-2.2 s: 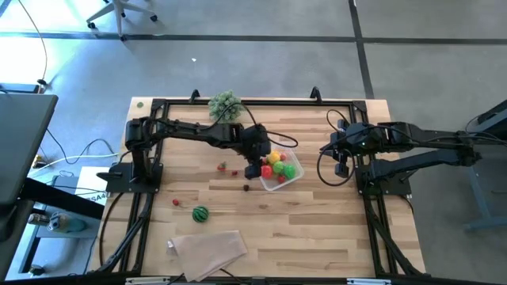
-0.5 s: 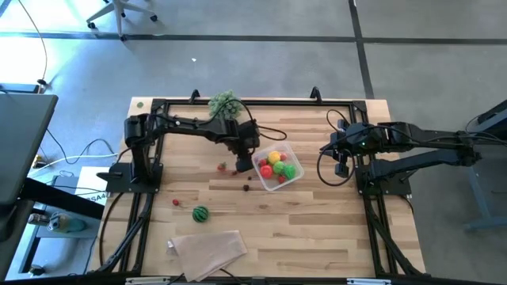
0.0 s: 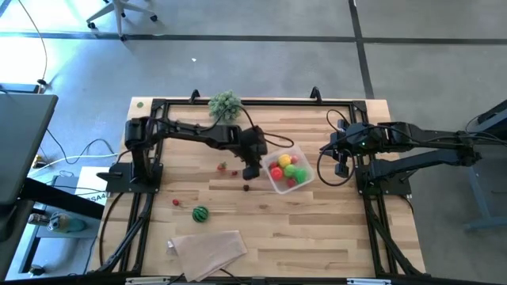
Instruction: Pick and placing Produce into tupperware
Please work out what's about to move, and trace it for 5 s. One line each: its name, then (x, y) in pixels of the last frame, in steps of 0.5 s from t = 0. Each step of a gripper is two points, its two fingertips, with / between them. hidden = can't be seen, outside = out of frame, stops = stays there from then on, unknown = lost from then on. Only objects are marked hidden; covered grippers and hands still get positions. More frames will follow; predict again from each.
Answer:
small red strawberry: hidden hidden (255, 159) (255, 159) (255, 159) hidden (228, 173) stops
robot's left gripper: (261, 159)/(262, 166) (261, 159)/(261, 166) (255, 149)/(255, 156) (256, 148)/(256, 155) (255, 151)/(255, 158) (256, 154)/(257, 160) (249, 156)/(249, 163) (249, 164)/(248, 171) (255, 163)/(253, 170) stops

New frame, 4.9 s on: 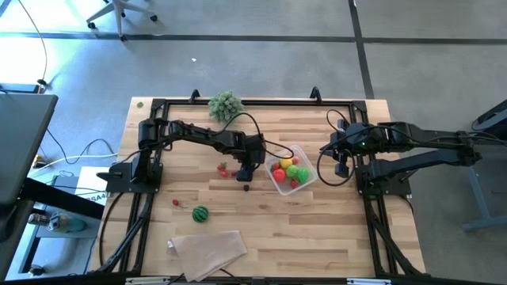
clear plastic tupperware: (289, 169) (289, 169) (289, 169) (289, 169) (289, 169) (288, 170) (284, 170) (280, 171) (276, 172) (271, 171) (271, 171)
robot's left gripper: (255, 161)/(254, 168) (254, 161)/(253, 167) (253, 164)/(253, 166) (252, 165)/(252, 167) (266, 165)/(266, 168) (281, 167)/(280, 170) (274, 165)/(274, 167) (267, 164)/(267, 167) (263, 163)/(262, 166) (259, 162)/(259, 164) (259, 161)/(259, 165)

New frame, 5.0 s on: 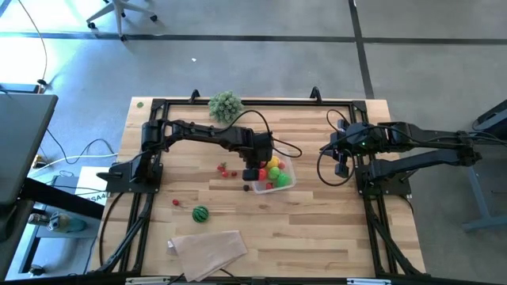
clear plastic tupperware: (271, 171) (266, 167) (261, 162) stops
robot's left gripper: (259, 161)/(259, 165) (257, 154)/(256, 161) (249, 149)/(249, 156) (256, 150)/(256, 157) (260, 148)/(260, 155) (247, 147)/(248, 155) (224, 149)/(225, 157) (211, 181)/(209, 187) (198, 196)/(198, 201) (199, 208)/(199, 212) (194, 212)/(194, 217)

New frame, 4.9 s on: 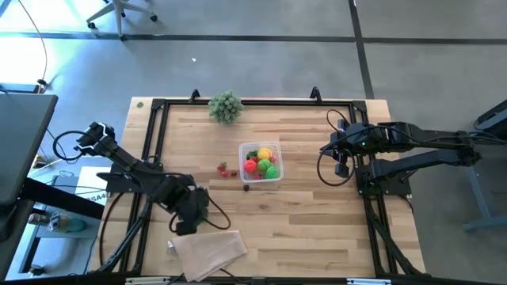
robot's left gripper: (193, 206)/(194, 212) (200, 207)/(199, 214) (201, 203)/(200, 218) stops

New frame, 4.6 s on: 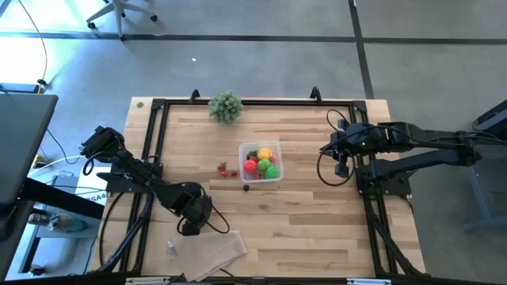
striped toy watermelon: hidden hidden hidden hidden (248, 159) (256, 145) (252, 157) stops
robot's left gripper: (200, 205)/(200, 221) (202, 206)/(201, 222) (206, 207)/(205, 222) (223, 189)/(224, 205) (255, 147)/(259, 163) (259, 140)/(263, 154) (259, 145)/(262, 155) (240, 153)/(243, 161) (207, 164)/(210, 170) (185, 180)/(189, 184) (176, 196)/(176, 202)

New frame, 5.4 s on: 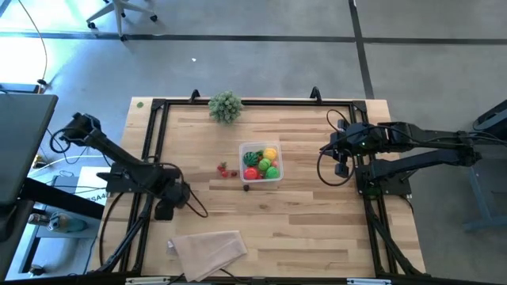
robot's left gripper: (174, 197)/(173, 204) (175, 196)/(174, 202) (176, 200)/(177, 207) (171, 204)/(176, 209) (173, 206)/(178, 209) (179, 202)/(184, 204) (176, 197)/(182, 199) stops

